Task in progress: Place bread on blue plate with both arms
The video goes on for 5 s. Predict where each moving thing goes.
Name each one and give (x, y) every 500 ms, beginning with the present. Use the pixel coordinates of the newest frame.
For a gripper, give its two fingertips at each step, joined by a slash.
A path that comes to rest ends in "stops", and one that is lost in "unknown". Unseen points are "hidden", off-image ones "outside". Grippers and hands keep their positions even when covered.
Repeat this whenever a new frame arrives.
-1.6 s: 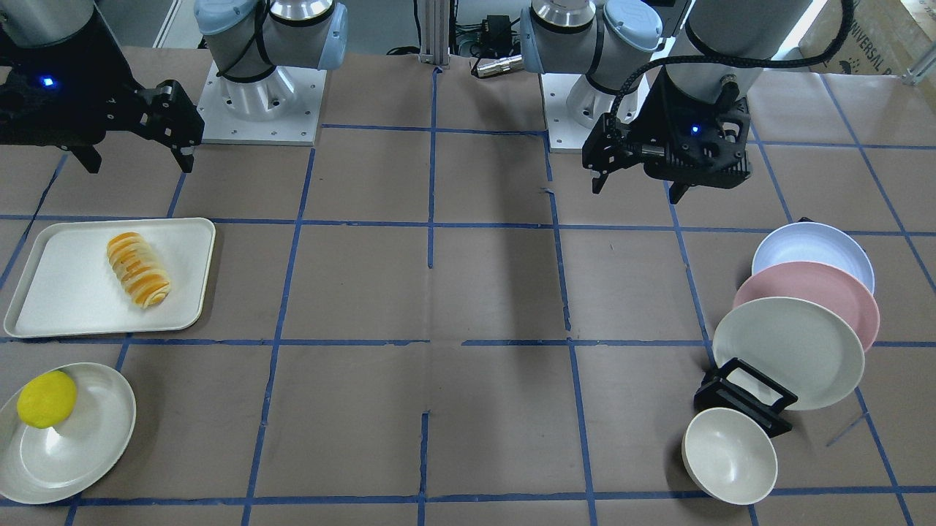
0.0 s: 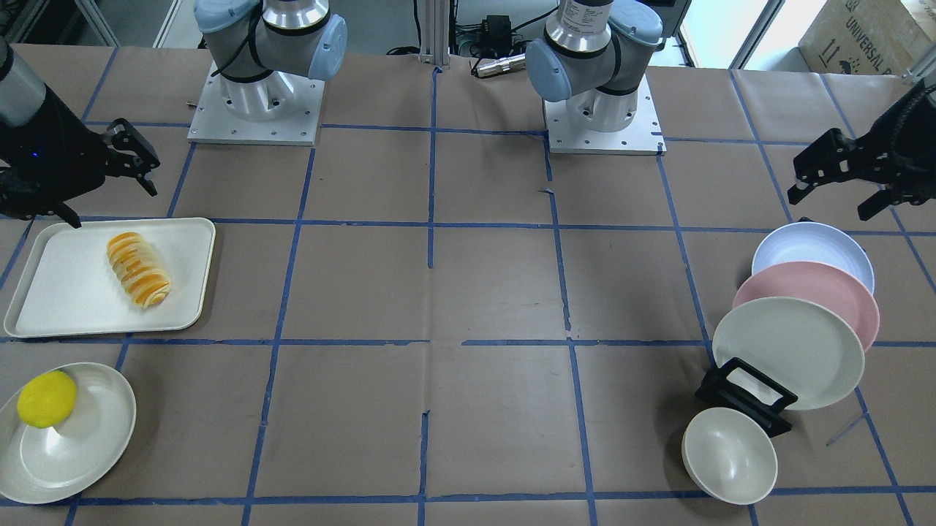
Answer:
striped bread roll: (137, 269) (137, 269) (137, 269) (137, 269) (137, 269) (138, 269) (139, 269) (141, 270) (142, 270) (139, 271) (96, 267)
blue plate: (813, 264) (813, 264) (813, 264) (813, 264) (813, 264) (815, 263) (823, 252) (832, 242) (840, 227) (848, 156) (770, 150)
robot's left gripper: (859, 215)/(794, 200) (932, 203)/(874, 184) outside/(907, 205) (934, 281)/(898, 260) (904, 298)/(872, 276) (880, 305)/(851, 282) (857, 302)/(841, 289) (857, 295)/(855, 293) (888, 253)/(885, 251) (914, 173)/(911, 170) (849, 151)/(845, 149)
robot's right gripper: (153, 193)/(83, 221) (183, 206)/(122, 233) (167, 215)/(108, 237) (177, 227)/(122, 247) (170, 250)/(116, 269) (170, 260)/(117, 281) (170, 273)/(117, 295) (170, 279)/(119, 300) (172, 281)/(140, 294) (161, 285)/(150, 290) (130, 284)/(123, 287)

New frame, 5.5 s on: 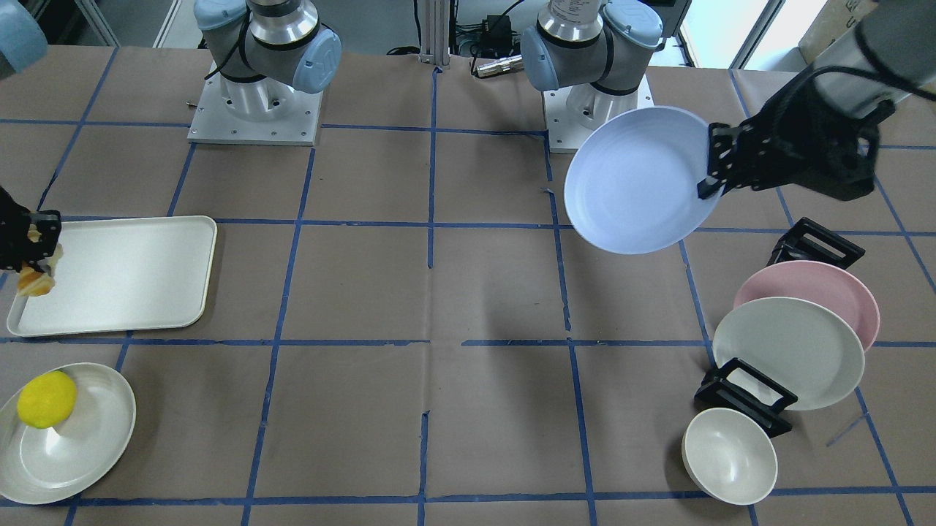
striped bread roll: (32, 260) (57, 238) (82, 217) (115, 206) (190, 251) (266, 296) (319, 312) (359, 312) (400, 311) (413, 314) (419, 318)
blue plate: (642, 180) (570, 213) (497, 247) (436, 277) (431, 294) (426, 311) stops
robot's left gripper: (708, 195)/(702, 193) (595, 254)/(589, 254) (521, 262)/(516, 262) (490, 287)/(486, 286) (467, 301)/(461, 299) (481, 304)/(443, 292) (539, 297)/(486, 282) (635, 288)/(574, 262) (692, 233)/(622, 207) (707, 222)/(634, 197) (699, 226)/(626, 201)
robot's right gripper: (48, 277)/(39, 279) (42, 248)/(31, 249) (101, 226)/(91, 226) (119, 235)/(109, 235) (220, 288)/(211, 288) (299, 329)/(291, 329) (359, 324)/(352, 324) (400, 325)/(393, 325) (422, 338)/(415, 338) (424, 342)/(418, 342) (442, 340)/(413, 342)

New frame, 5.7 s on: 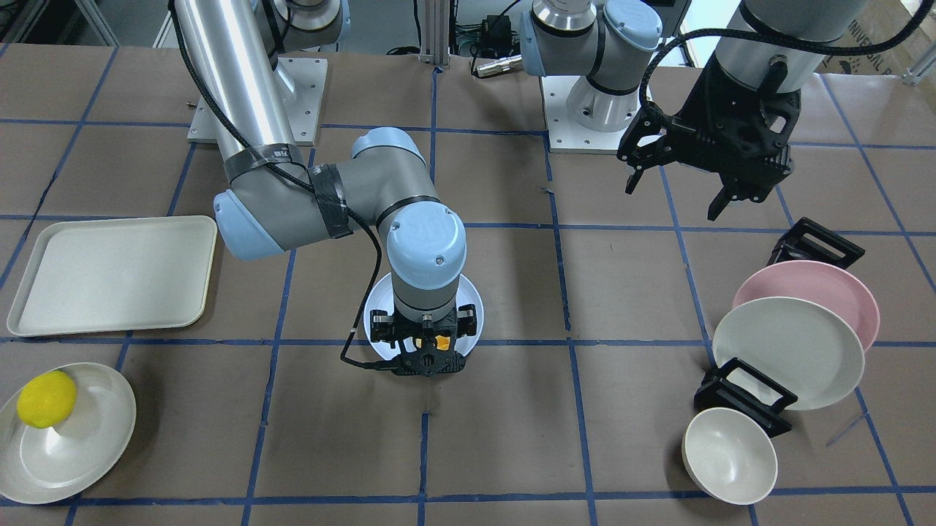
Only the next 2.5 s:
robot's left gripper: (707, 214)/(632, 190) (710, 215)/(636, 191) (698, 202)/(623, 188) (689, 194)/(616, 189) (685, 192)/(614, 190) (682, 187)/(612, 186)
robot's right gripper: (448, 339)/(396, 342) (400, 341)/(334, 346) (304, 321)/(222, 321) (233, 271)/(139, 272) (231, 203)/(146, 202) (245, 178)/(165, 177)

